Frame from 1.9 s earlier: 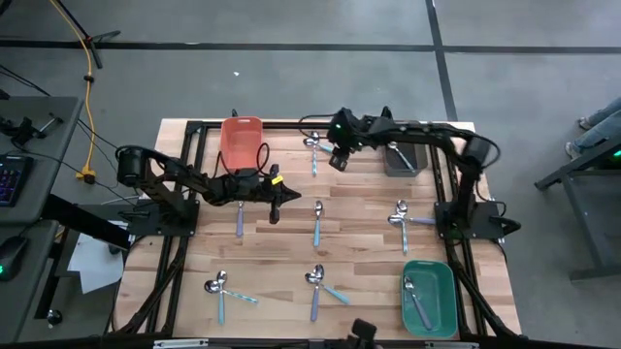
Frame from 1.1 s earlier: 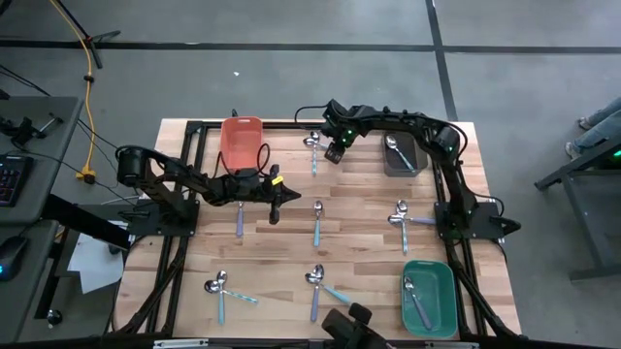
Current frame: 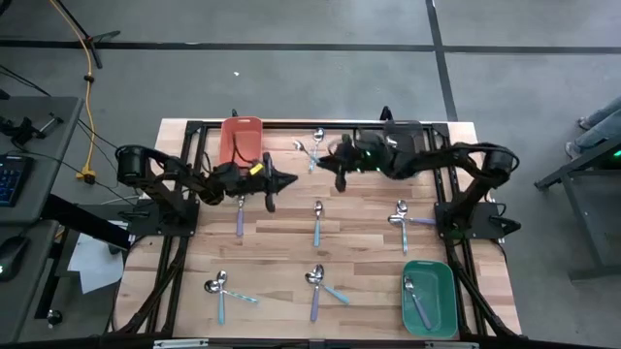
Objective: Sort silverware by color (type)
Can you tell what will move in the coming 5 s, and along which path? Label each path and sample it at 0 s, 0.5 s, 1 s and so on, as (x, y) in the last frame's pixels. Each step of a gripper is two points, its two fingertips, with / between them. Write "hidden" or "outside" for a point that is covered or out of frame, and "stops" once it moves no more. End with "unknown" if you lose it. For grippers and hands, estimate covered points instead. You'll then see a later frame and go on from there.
spoon with light blue handle: (307, 153) (307, 164) (307, 167) hidden hidden hidden (243, 145) (243, 150) stops
robot's left gripper: (298, 177)/(298, 177) (309, 168)/(310, 175) (310, 167)/(310, 176) (315, 170)/(315, 171) (311, 160)/(311, 160) (264, 138)/(265, 138) (250, 139)/(250, 140) (249, 142)/(250, 143) (249, 141)/(251, 143) (257, 135)/(257, 135) (272, 159)/(272, 159)
robot's right gripper: (317, 164)/(318, 163) (314, 173)/(314, 172) (314, 174)/(314, 173) (315, 176)/(315, 175) (315, 171)/(316, 165) (317, 167)/(318, 160) (317, 168)/(318, 161) (317, 169)/(318, 162) (317, 170)/(319, 163) (317, 169)/(319, 162) (323, 168)/(325, 162)

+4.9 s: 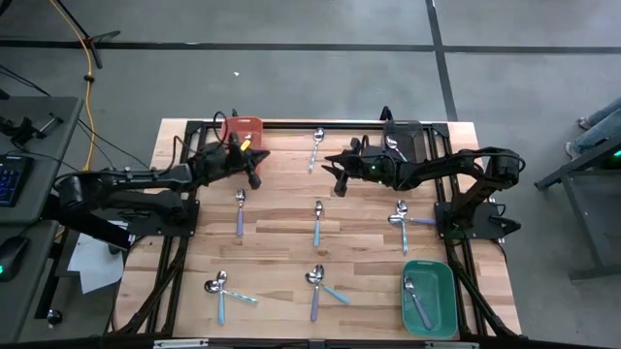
spoon with teal patterned handle: (231, 292) (231, 292) (231, 292) (231, 292) (231, 292) (231, 292) (231, 292) (231, 292) (231, 292) (232, 290) (238, 282)
robot's left gripper: (270, 153)/(270, 153) (275, 171)/(275, 171) (275, 177)/(275, 178) (276, 186)/(276, 187) (275, 202)/(275, 202) (273, 218)/(273, 218) (250, 231)/(250, 231) (226, 256)/(225, 260) (227, 277)/(224, 287) (233, 284)/(231, 293) (230, 290)/(230, 290)
robot's right gripper: (322, 166)/(324, 160) (322, 170)/(325, 164) (320, 178)/(322, 171) (326, 196)/(328, 190) (345, 214)/(345, 214) (349, 215)/(349, 214) (341, 211)/(342, 210) (341, 210)/(342, 209) (341, 217)/(341, 216) (340, 223)/(340, 222) (340, 223)/(340, 222)

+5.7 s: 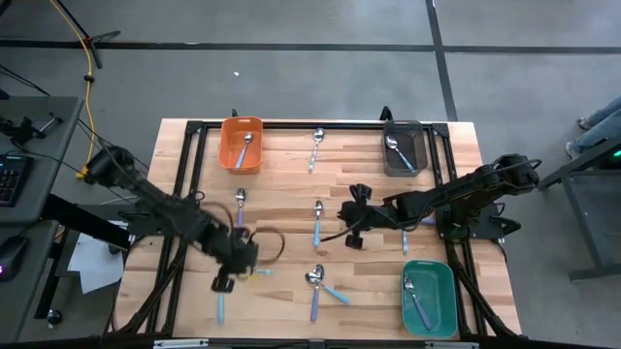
spoon with teal patterned handle: (246, 269) (271, 240) (282, 225) (284, 220) (286, 214) (286, 214) (285, 214) (284, 214) (284, 213) (285, 208) (303, 181)
robot's left gripper: (246, 269)/(246, 270) (272, 243)/(272, 243) (286, 211)/(286, 212) (288, 211)/(289, 211) (290, 211)/(290, 212) (290, 208)/(291, 211) (290, 196)/(290, 203) (270, 212)/(269, 217) (265, 214)/(263, 219) stops
robot's right gripper: (337, 216)/(337, 215) (324, 218)/(324, 216) (310, 215)/(311, 210) (297, 204)/(295, 199) (293, 199)/(292, 197) (296, 199)/(296, 199) (305, 207)/(305, 206) (288, 212)/(288, 204) (285, 214)/(285, 207) (285, 212)/(285, 211) (296, 196)/(296, 196)

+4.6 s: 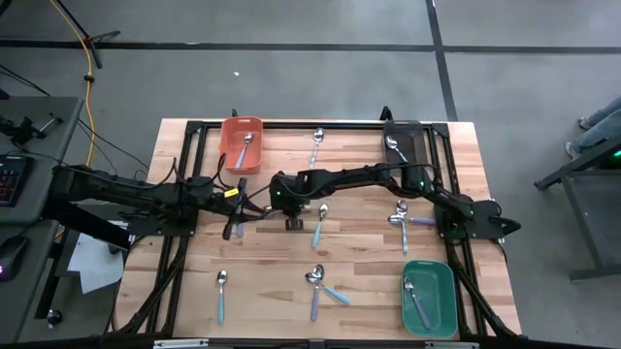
spoon with teal patterned handle: (285, 207) (307, 174) (328, 140) (367, 142) (401, 150) stops
robot's left gripper: (265, 214)/(263, 218) (265, 214)/(263, 219) (264, 218)/(262, 223) (265, 214)/(264, 219) (265, 214)/(264, 219) (265, 214)/(264, 219) (266, 210)/(265, 215) (267, 203)/(266, 208) (266, 190)/(267, 195) stops
robot's right gripper: (286, 212)/(286, 212) (304, 189)/(304, 189) (362, 144)/(362, 144) (399, 143)/(399, 143) (401, 146)/(401, 146) (399, 150)/(399, 150) (398, 153)/(400, 151) (396, 147)/(398, 145) (387, 153)/(387, 153) (389, 188)/(389, 188) (376, 212)/(376, 212)

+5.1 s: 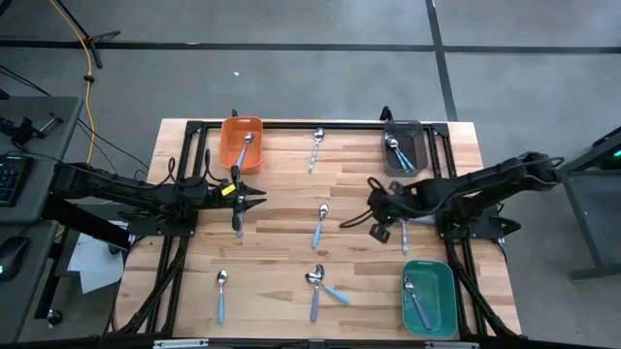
robot's right gripper: (372, 216)/(373, 215) (356, 242)/(359, 234) (351, 257)/(354, 249) (341, 274)/(344, 265) (344, 277)/(347, 268) (339, 286)/(343, 277) (332, 291)/(335, 281) (334, 293)/(337, 283) (339, 288)/(342, 279) (341, 284)/(342, 280) (339, 282)/(340, 280)

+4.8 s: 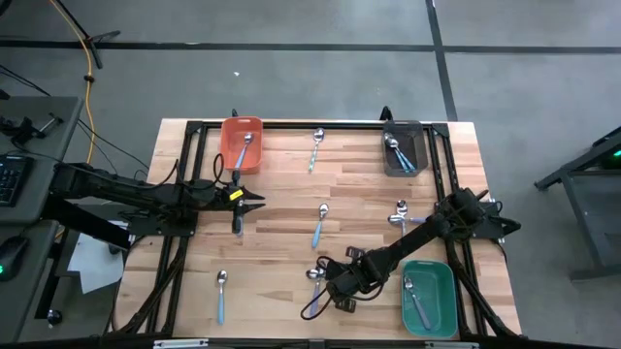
spoon with light blue handle: (329, 281) (325, 274) (310, 249) (297, 225) (290, 208) (288, 202) (287, 195) (285, 191) (284, 189) hidden hidden
robot's left gripper: (265, 200)/(265, 204) (265, 200)/(265, 204) (265, 202)/(265, 207) (265, 201)/(265, 207) (267, 196)/(267, 207) (268, 190)/(268, 204) (282, 186)/(283, 201) (291, 189)/(291, 197) (291, 188)/(291, 188) (275, 160)/(275, 161) (246, 129)/(246, 130)
robot's right gripper: (340, 283)/(340, 281) (337, 278)/(337, 275) (323, 250)/(323, 248) (302, 226)/(302, 224) (294, 212)/(294, 211) (291, 196)/(291, 195) (291, 195)/(291, 194) (290, 197)/(291, 195) (290, 198)/(291, 195) (292, 197)/(295, 189) (303, 194)/(303, 193)

